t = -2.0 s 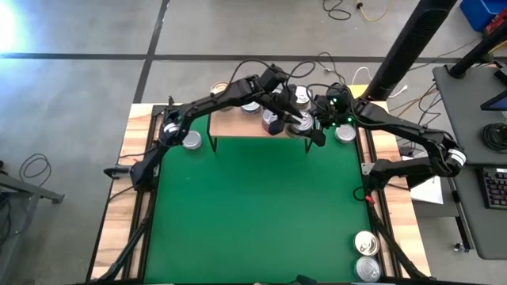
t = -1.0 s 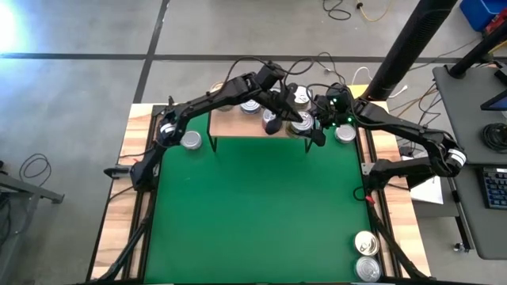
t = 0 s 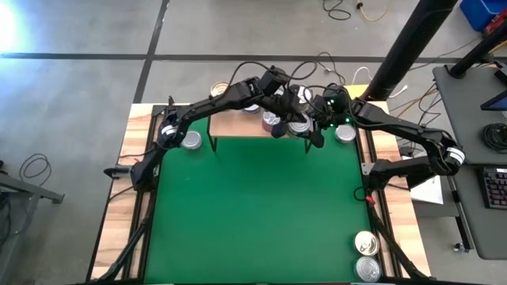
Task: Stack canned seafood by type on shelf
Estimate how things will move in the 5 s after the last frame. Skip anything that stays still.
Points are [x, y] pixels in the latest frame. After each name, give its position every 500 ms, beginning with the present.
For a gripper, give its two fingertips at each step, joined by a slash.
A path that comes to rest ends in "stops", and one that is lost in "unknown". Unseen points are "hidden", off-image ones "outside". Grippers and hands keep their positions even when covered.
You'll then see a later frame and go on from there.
robot's left gripper: [306, 121]/[306, 121] [302, 121]/[302, 121] [297, 121]/[297, 121] [296, 120]/[296, 120] [293, 106]/[293, 106] [252, 119]/[252, 119] [250, 119]/[250, 119] [259, 122]/[259, 122] [261, 121]/[261, 121] [241, 166]/[241, 166] [232, 194]/[232, 194]
robot's right gripper: [296, 134]/[299, 116] [296, 133]/[299, 115] [298, 134]/[300, 116] [304, 132]/[308, 114] [300, 119]/[304, 103] [298, 117]/[300, 109] [299, 120]/[301, 111] [301, 116]/[305, 106] [299, 123]/[302, 111] [284, 178]/[281, 164] [282, 209]/[279, 190]

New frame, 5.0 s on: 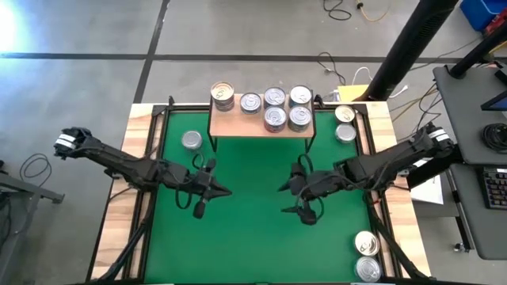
plain silver can: [192, 140] [192, 140] [192, 140] [192, 140] [192, 140] [192, 140] [192, 140] [197, 166] [203, 187] [212, 196] [242, 209]
robot's left gripper: [232, 194]/[232, 194] [244, 194]/[244, 194] [231, 175]/[231, 175] [189, 160]/[189, 160] [188, 129]/[188, 129] [187, 127]/[187, 127] [190, 138]/[190, 138] [193, 166]/[193, 166] [189, 184]/[191, 185] [189, 184]/[195, 187] [212, 202]/[215, 207]
robot's right gripper: [281, 210]/[278, 191] [306, 200]/[306, 180] [313, 194]/[310, 174] [305, 158]/[312, 140] [308, 132]/[315, 111] [327, 165]/[335, 146] [318, 184]/[324, 164] [329, 207]/[326, 185] [309, 215]/[306, 191] [266, 237]/[272, 217] [264, 245]/[272, 227]

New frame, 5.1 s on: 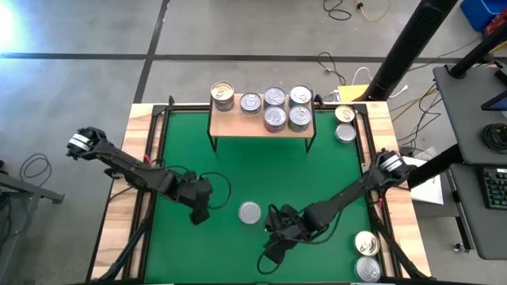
plain silver can: [250, 212] [250, 212] [250, 212] [250, 212] [250, 212] [252, 215] [257, 220] [258, 221] [261, 225] stops
robot's left gripper: [205, 198]/[207, 204] [220, 211]/[219, 219] [221, 216]/[219, 224] [223, 210]/[218, 228] [223, 208]/[217, 226] [232, 207]/[227, 225] [238, 206]/[232, 224] [250, 211]/[243, 230] [260, 216]/[252, 233] [264, 220]/[255, 238] [266, 220]/[257, 239]
robot's right gripper: [264, 247]/[271, 227] [265, 236]/[270, 216] [263, 233]/[267, 212] [263, 228]/[267, 207] [263, 230]/[267, 210] [256, 220]/[259, 200] [266, 227]/[267, 207] [270, 226]/[275, 205] [275, 227]/[278, 207] [271, 220]/[274, 201] [269, 216]/[273, 197]

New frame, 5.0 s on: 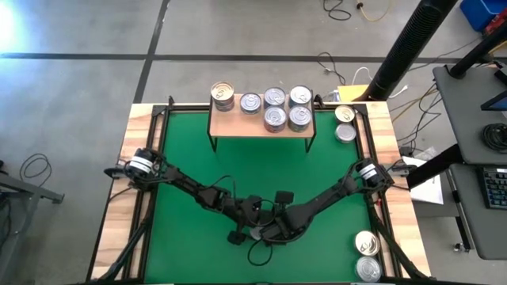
plain silver can: [261, 229] [258, 221] [242, 182] [232, 131] [226, 124] [223, 122] stops
robot's left gripper: [266, 220]/[257, 239] [267, 212]/[262, 231] [243, 175]/[243, 196] [228, 117]/[235, 135] [223, 119]/[229, 138] [219, 117]/[224, 136] [219, 118]/[224, 136] [210, 115]/[214, 135] [205, 121]/[208, 140] [218, 146]/[220, 167] [216, 142]/[220, 160]
robot's right gripper: [269, 216]/[273, 197] [271, 207]/[276, 188] [276, 190]/[281, 168] [241, 137]/[245, 124] [224, 119]/[226, 114] [220, 124]/[221, 121] [225, 124]/[225, 123] [221, 122]/[222, 121] [216, 107]/[217, 106] [253, 127]/[253, 125] [329, 106]/[330, 105]

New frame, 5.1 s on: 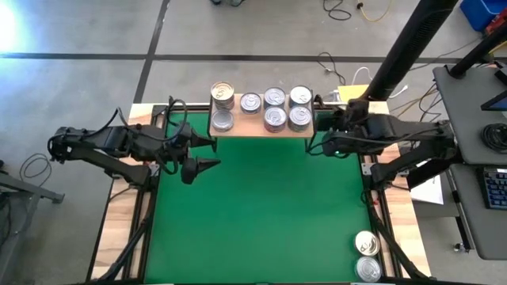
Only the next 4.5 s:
plain silver can: hidden hidden [341, 140] [328, 158] [316, 176] [288, 194] [260, 193] [262, 193] [256, 198] [246, 200]
robot's left gripper: [216, 143]/[220, 161] [222, 141]/[226, 161] [219, 147]/[223, 167] [211, 141]/[219, 159] [203, 166]/[206, 188] [208, 199]/[207, 222] [198, 216]/[198, 236] [201, 221]/[202, 243] [201, 233]/[203, 254] [202, 213]/[206, 233]
robot's right gripper: [333, 108]/[335, 108] [337, 108]/[338, 109] [341, 124]/[341, 125] [348, 143]/[349, 144] [334, 169]/[336, 170] [287, 203]/[289, 203] [245, 197]/[247, 197] [274, 190]/[275, 189] [272, 198]/[273, 197] [261, 208]/[262, 206]

